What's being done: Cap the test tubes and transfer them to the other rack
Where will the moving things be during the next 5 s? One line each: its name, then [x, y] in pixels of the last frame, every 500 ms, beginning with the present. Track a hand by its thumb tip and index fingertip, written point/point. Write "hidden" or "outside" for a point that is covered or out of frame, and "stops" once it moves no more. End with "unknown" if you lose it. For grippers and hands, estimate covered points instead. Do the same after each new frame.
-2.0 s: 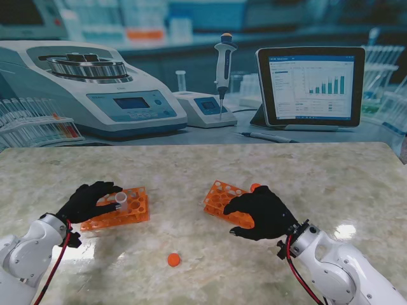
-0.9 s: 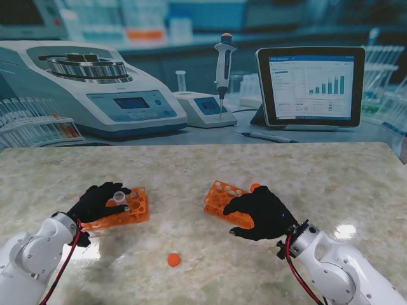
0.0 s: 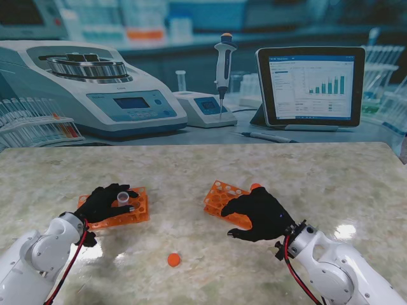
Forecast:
clear uncapped test tube: [124, 205] [124, 205] [123, 205] [123, 201] [123, 196] [134, 192] [147, 187] [162, 187] [167, 187] [167, 189] [170, 190]
left hand: [133, 209]/[138, 195] [134, 209]/[138, 197] [132, 208]/[137, 198] [134, 205]/[139, 194] [135, 200]/[140, 189] [149, 197]/[152, 188] [164, 194]/[165, 186] [179, 195]/[179, 187] [184, 196]/[180, 186] stops
right hand: [228, 234]/[223, 215] [228, 234]/[222, 215] [227, 234]/[222, 215] [227, 234]/[222, 215] [227, 234]/[222, 215] [227, 235]/[222, 216] [228, 236]/[222, 217] [227, 237]/[222, 218] [226, 237]/[221, 218] [224, 240]/[218, 221] [219, 245]/[212, 226]

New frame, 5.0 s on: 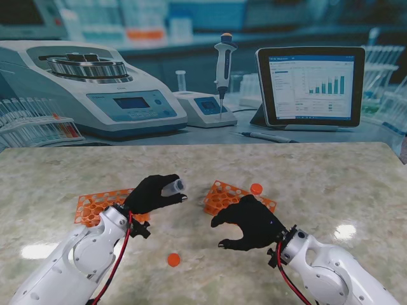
clear uncapped test tube: [170, 190] [170, 189] [169, 189] [167, 190] [163, 191] [159, 193] stops
orange screw cap: [174, 260] [174, 260] [174, 260] [174, 260] [174, 260] hidden hidden hidden [174, 260] [176, 260] [183, 259]
left hand: [186, 198]/[180, 184] [188, 198]/[181, 184] [187, 198]/[180, 183] [184, 198]/[177, 183] [181, 200]/[174, 184] [177, 201]/[170, 185] stops
right hand: [219, 245]/[212, 226] [206, 257]/[197, 234] [192, 269]/[181, 248] [181, 279]/[169, 259] [173, 287]/[159, 271] [168, 293]/[153, 280] [168, 295]/[153, 284] [171, 290]/[157, 280] [173, 280]/[159, 272] [178, 275]/[164, 268] [184, 273]/[171, 265]

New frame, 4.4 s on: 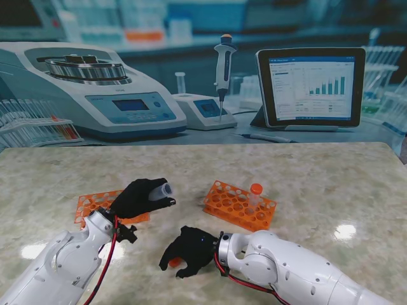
orange screw cap: [175, 261] [182, 260] [189, 259] [195, 258] [195, 258] [195, 257] [196, 255] [197, 254] stops
right hand: [177, 276]/[163, 269] [183, 274]/[169, 266] [189, 272]/[176, 262] [194, 269]/[182, 259] [194, 267]/[183, 256] [195, 264]/[184, 254] [196, 263]/[185, 254] [198, 263]/[186, 252] [200, 263]/[187, 250] [202, 261]/[189, 248] [202, 259]/[191, 248]

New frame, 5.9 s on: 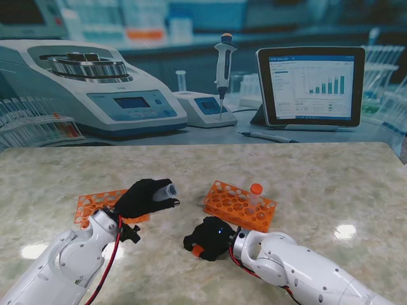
robot's right hand: [201, 247] [200, 246] [201, 246] [202, 245] [201, 242] [201, 242] [200, 243] [201, 243] [194, 238] [190, 241] [191, 242]

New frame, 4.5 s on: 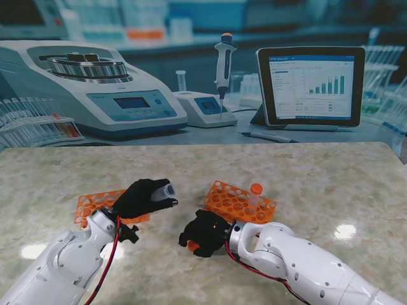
orange screw cap: [193, 245] [195, 245] [197, 245] stops
right hand: [195, 253]/[182, 245] [197, 254]/[185, 246] [199, 255]/[188, 246] [203, 257]/[191, 248] [203, 254]/[192, 245] [204, 251]/[193, 241] stops

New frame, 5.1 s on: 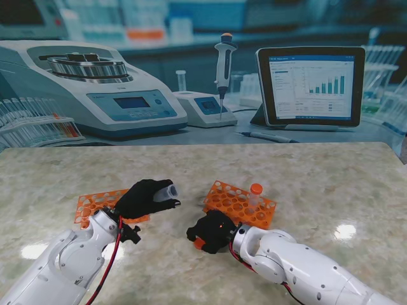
right hand: [202, 248]/[191, 239] [202, 251]/[191, 241] [201, 253]/[191, 243] [200, 255]/[190, 245] [199, 255]/[189, 245] [199, 258]/[189, 245] [198, 258]/[187, 245] [198, 255]/[190, 247] [199, 254]/[190, 246] [202, 253]/[192, 244] [203, 253]/[194, 242]

